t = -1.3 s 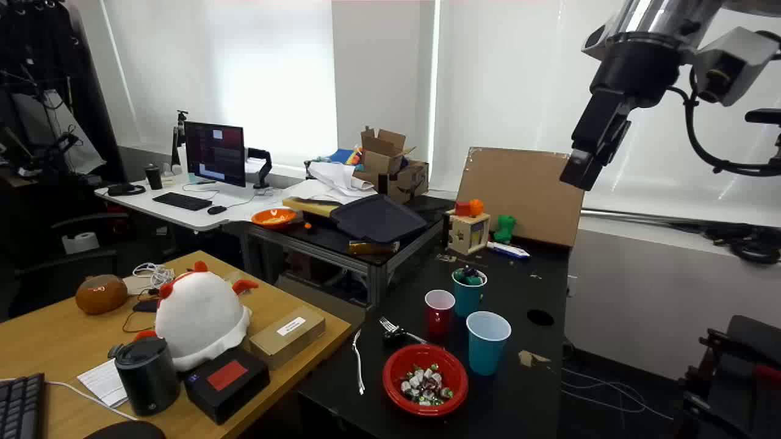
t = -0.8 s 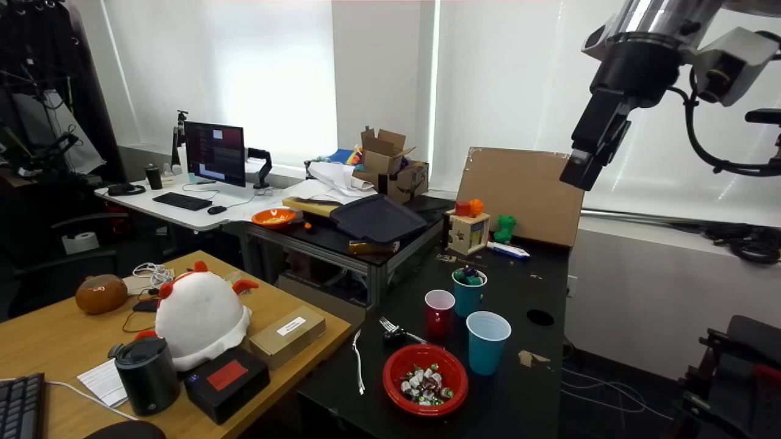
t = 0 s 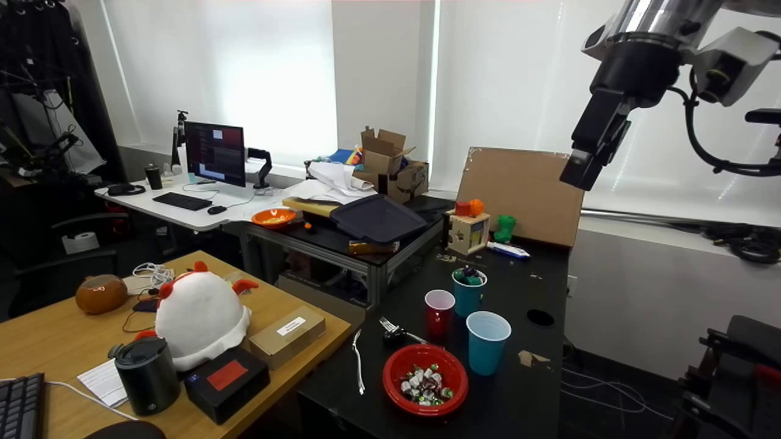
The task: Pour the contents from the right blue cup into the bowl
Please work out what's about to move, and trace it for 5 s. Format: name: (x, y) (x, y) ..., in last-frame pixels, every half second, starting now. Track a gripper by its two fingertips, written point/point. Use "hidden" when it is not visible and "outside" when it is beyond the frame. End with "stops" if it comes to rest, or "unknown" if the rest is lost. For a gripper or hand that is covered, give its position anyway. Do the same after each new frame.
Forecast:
gripper: (578, 187)/(567, 182) (578, 187)/(567, 182) (578, 187)/(567, 182) (578, 187)/(567, 182) (579, 187)/(566, 182) (580, 180)/(561, 176) (577, 178)/(551, 173) (569, 183)/(542, 180) (568, 185)/(541, 184) (570, 196)/(545, 199) (571, 197)/(545, 201)

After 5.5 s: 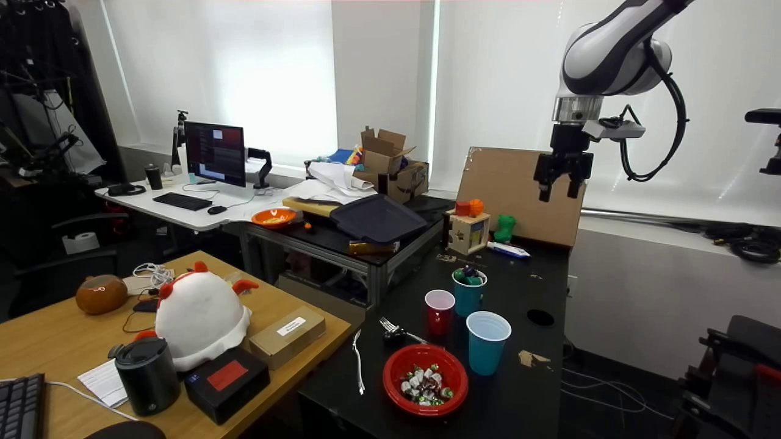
gripper: (571, 197)/(545, 201) (571, 198)/(545, 202) (560, 206)/(534, 209) (542, 216)/(516, 219) (527, 231)/(502, 235) (521, 236)/(497, 240) (518, 242)/(494, 245) (513, 249)/(489, 252) (512, 254)/(488, 258) (511, 258)/(487, 261) (511, 263)/(487, 266)

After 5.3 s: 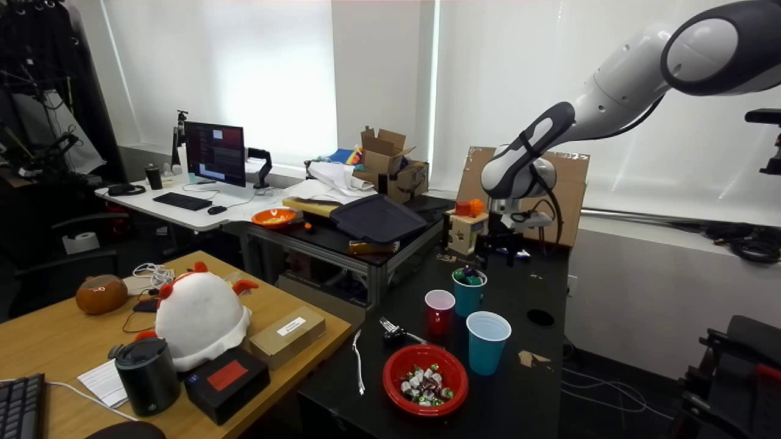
gripper: (510, 266)/(486, 269) (504, 266)/(481, 269) (503, 271)/(481, 274) (502, 268)/(480, 272) (501, 265)/(479, 269) (502, 265)/(481, 271) (503, 266)/(481, 272) (501, 265)/(480, 271) (498, 266)/(480, 273) (496, 268)/(480, 274) (494, 273)/(486, 276)

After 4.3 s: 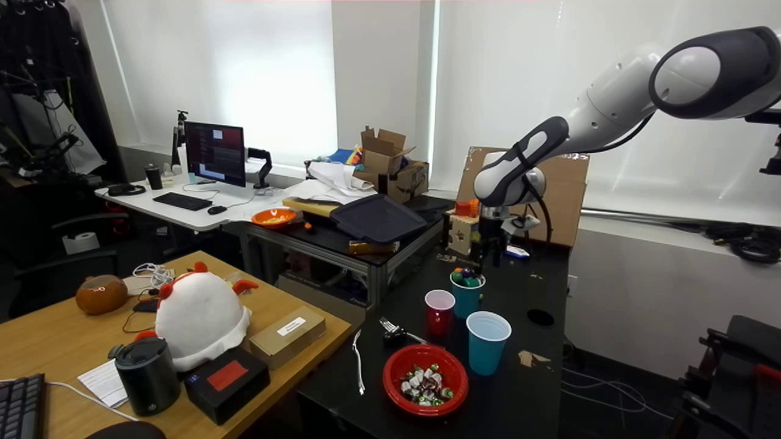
blue plastic cup: (466, 294) (472, 293) (477, 293) (483, 293) (487, 298) (480, 309) (474, 321) (471, 327) stops
small orange toy: (461, 272) (466, 271) (471, 269) (477, 269) (476, 278) (453, 302) (430, 325) (417, 338) stops
small green toy: (470, 283) hidden hidden hidden hidden hidden hidden (467, 366) stops
gripper: (496, 266)/(480, 273) (496, 271)/(483, 276) (492, 274)/(489, 276) (488, 274)/(488, 274) (489, 275)/(489, 275) (492, 269)/(492, 269) (494, 267)/(493, 267) (498, 269)/(491, 271) (494, 274)/(480, 281) (484, 283)/(469, 292) (477, 295)/(459, 307)

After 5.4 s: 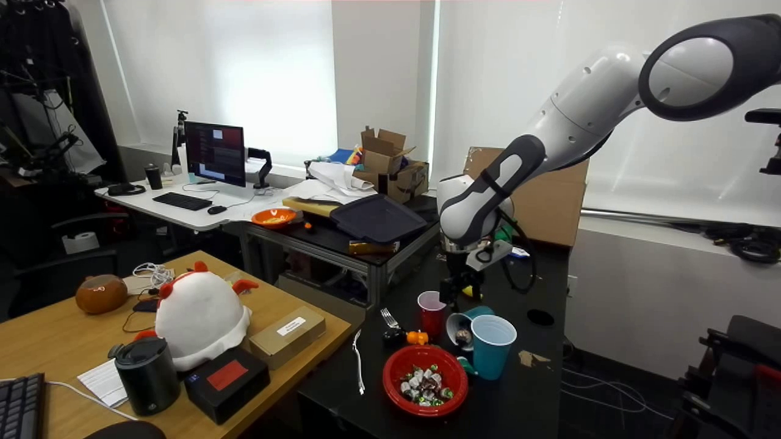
gripper: (476, 300)/(457, 314) (478, 297)/(457, 310) (479, 290)/(459, 304) (485, 288)/(464, 303) (488, 284)/(467, 297) (489, 293)/(467, 307) (485, 300)/(463, 314) (478, 307)/(457, 322) (473, 306)/(453, 323) (473, 298)/(454, 317) (477, 301)/(458, 321)

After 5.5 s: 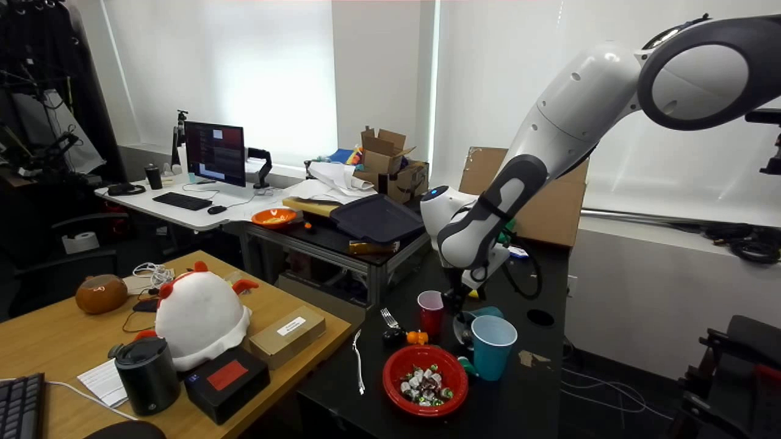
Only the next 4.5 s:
blue plastic cup: (477, 326) (479, 325) (480, 320) (480, 308) (481, 297) (486, 285) (495, 266) (485, 258) (474, 264) (466, 273)
gripper: (482, 299)/(463, 320) (483, 296)/(464, 317) (483, 301)/(472, 315) (480, 307)/(479, 309) (479, 287)/(479, 288) (484, 268)/(483, 269) (497, 252)/(496, 253) (487, 236)/(486, 237) (476, 249)/(475, 250) (469, 257)/(468, 258)

